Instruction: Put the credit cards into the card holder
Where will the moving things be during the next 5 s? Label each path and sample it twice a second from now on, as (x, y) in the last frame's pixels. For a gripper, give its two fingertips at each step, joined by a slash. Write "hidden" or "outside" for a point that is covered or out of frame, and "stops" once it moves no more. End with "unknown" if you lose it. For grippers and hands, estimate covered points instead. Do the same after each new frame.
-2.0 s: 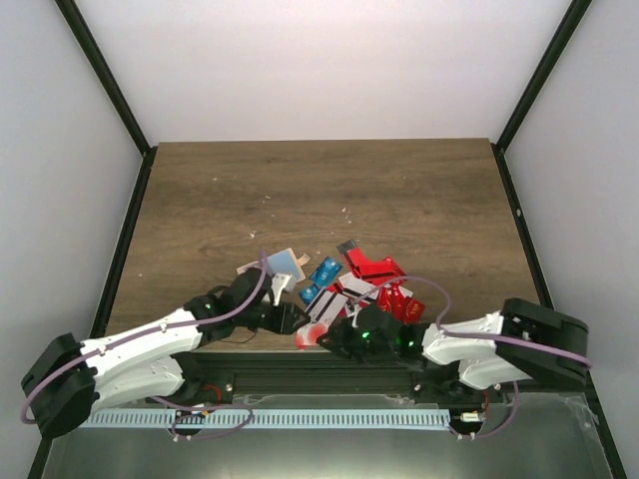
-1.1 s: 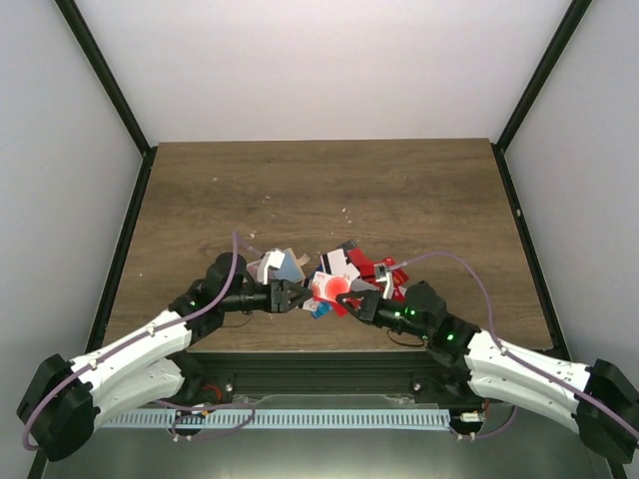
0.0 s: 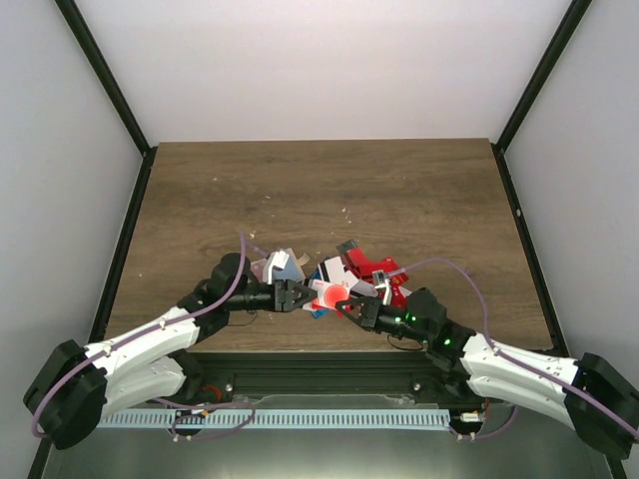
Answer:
white card with red circles: (329, 294) (329, 293) (329, 293) (332, 296) (334, 289) (329, 285) (326, 292) (323, 301) (309, 275) (295, 252) (293, 249)
white card with red circles: hidden hidden hidden (338, 310) (335, 324) stops
white card with black stripe: (334, 273) (334, 272) (333, 273) hidden (334, 295) stops
robot's left gripper: (311, 294)/(317, 294) (312, 295)/(317, 295) (314, 296)/(317, 296) (323, 297)/(323, 297) (325, 295)/(325, 295) (322, 282)/(323, 282) (315, 294)/(315, 294) (312, 302)/(312, 302) (282, 260)/(294, 267) (285, 256)/(288, 261) (290, 256)/(291, 256)
robot's right gripper: (337, 305)/(337, 305) (337, 303)/(337, 304) (336, 305)/(337, 305) (339, 306)/(342, 309) (343, 297)/(363, 309) (329, 282)/(354, 274) (329, 303)/(340, 289) (330, 308)/(330, 307) (321, 277)/(321, 277) (307, 256)/(307, 255) (303, 255)/(303, 255)

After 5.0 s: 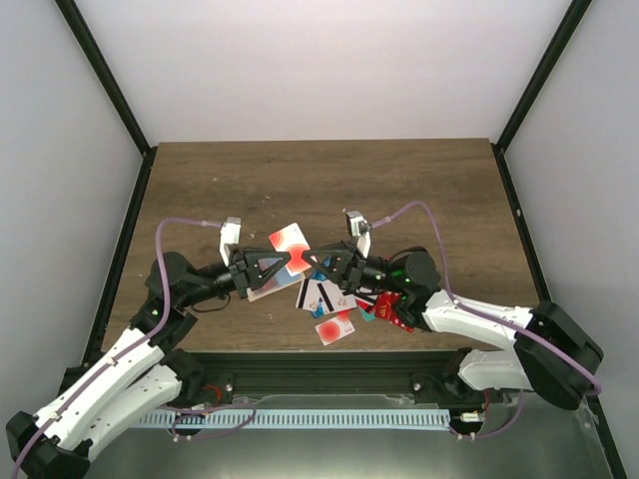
white card with red circles: (293, 249) (280, 258) (268, 268) (268, 272) (269, 277) (268, 279) (265, 279) (266, 280) (268, 279) (268, 273) (272, 268)
robot's left gripper: (290, 256)/(290, 256) (272, 240)/(272, 240) (265, 267)/(265, 267) (269, 273)/(269, 273) (269, 277)/(269, 277) (267, 280)/(267, 280) (262, 280)/(263, 280) (265, 280)/(265, 280) (266, 278)/(266, 278) (266, 273)/(266, 273) (269, 269)/(269, 269)
robot's right gripper: (303, 255)/(303, 255) (300, 238)/(309, 236) (296, 261)/(309, 259) (290, 259)/(302, 257) (282, 261)/(291, 258) (287, 263)/(296, 261) stops

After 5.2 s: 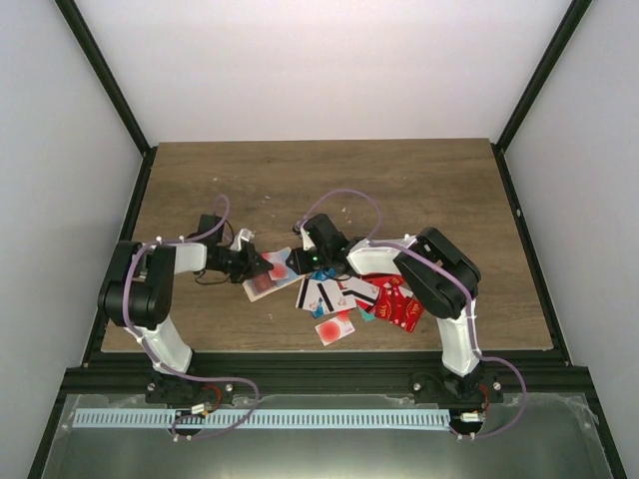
robot's left gripper: (272, 266)/(272, 266) (278, 267)/(278, 266) (271, 269)/(277, 263) (263, 268)/(277, 258) (260, 262)/(262, 260) (262, 270)/(262, 270) stops

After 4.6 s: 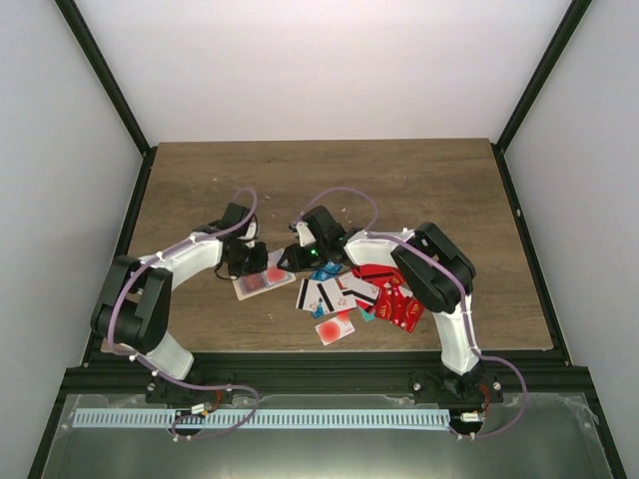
robot's left gripper: (265, 267)/(265, 267) (265, 270)/(265, 270) (265, 272)/(265, 272) (265, 272)/(265, 272) (265, 272)/(265, 272) (265, 272)/(265, 272) (265, 272)/(265, 272) (260, 277)/(260, 277) (259, 278)/(259, 278) (259, 278)/(259, 278) (256, 265)/(258, 265)
robot's right gripper: (278, 266)/(288, 265) (280, 265)/(289, 264) (280, 265)/(290, 264) (278, 266)/(288, 266) (277, 267)/(287, 267) (274, 266)/(283, 267) (270, 266)/(279, 268) (276, 270)/(282, 271) (271, 270)/(275, 270) (265, 274)/(265, 274) (268, 273)/(271, 273)

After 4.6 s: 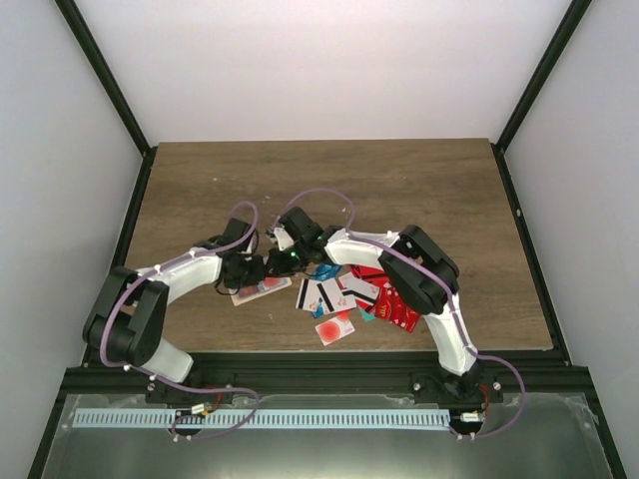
white card with red circles: (270, 272) (270, 272) (270, 272) (270, 272) (269, 272) (268, 273) (262, 275) (254, 278) (249, 279) (249, 279) hidden
robot's left gripper: (259, 277)/(259, 277) (257, 267)/(259, 267) (258, 277)/(258, 277) (259, 277)/(259, 277) (258, 277)/(258, 277) (258, 277)/(258, 277) (254, 275)/(254, 275) (244, 264)/(244, 264) (241, 265)/(241, 265) (283, 281)/(285, 281) (321, 315)/(324, 316)
robot's right gripper: (264, 274)/(264, 274) (273, 270)/(277, 269) (276, 265)/(284, 264) (273, 270)/(282, 269) (266, 272)/(275, 272) (267, 272)/(275, 273) (259, 272)/(267, 272) (239, 280)/(249, 280) (235, 285)/(246, 284) (295, 284)/(310, 282) (345, 328)/(362, 334)

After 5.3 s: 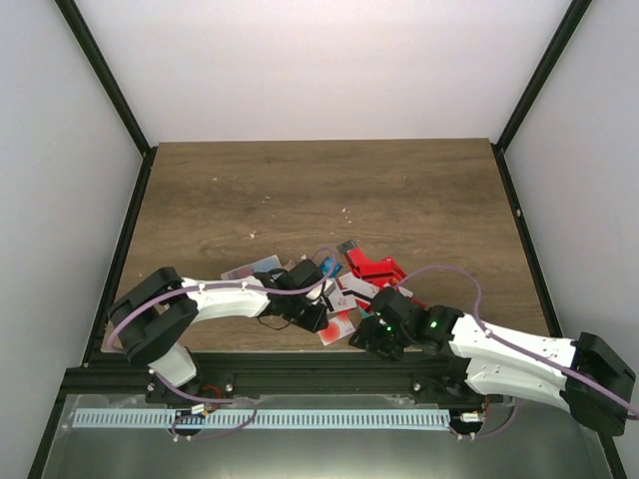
white card with red circles: (334, 328) (334, 328) (334, 328) (345, 333) (350, 333) (351, 332) (350, 328) (338, 297) (304, 280) (300, 278) (297, 275)
robot's left gripper: (323, 324)/(327, 325) (328, 329)/(336, 333) (321, 318)/(333, 325) (332, 330)/(343, 337) (337, 337)/(347, 343) (341, 341)/(350, 346) (339, 339)/(347, 344) (299, 279)/(311, 281) (286, 275)/(294, 277) (293, 280)/(294, 281) (292, 274)/(292, 274)
robot's right gripper: (349, 343)/(366, 351) (346, 350)/(362, 359) (346, 351)/(362, 361) (346, 346)/(362, 358) (346, 345)/(358, 356) (350, 350)/(355, 354) (351, 345)/(351, 345) (340, 317)/(340, 317) (312, 300)/(312, 300) (310, 299)/(310, 299) (308, 295)/(309, 292)

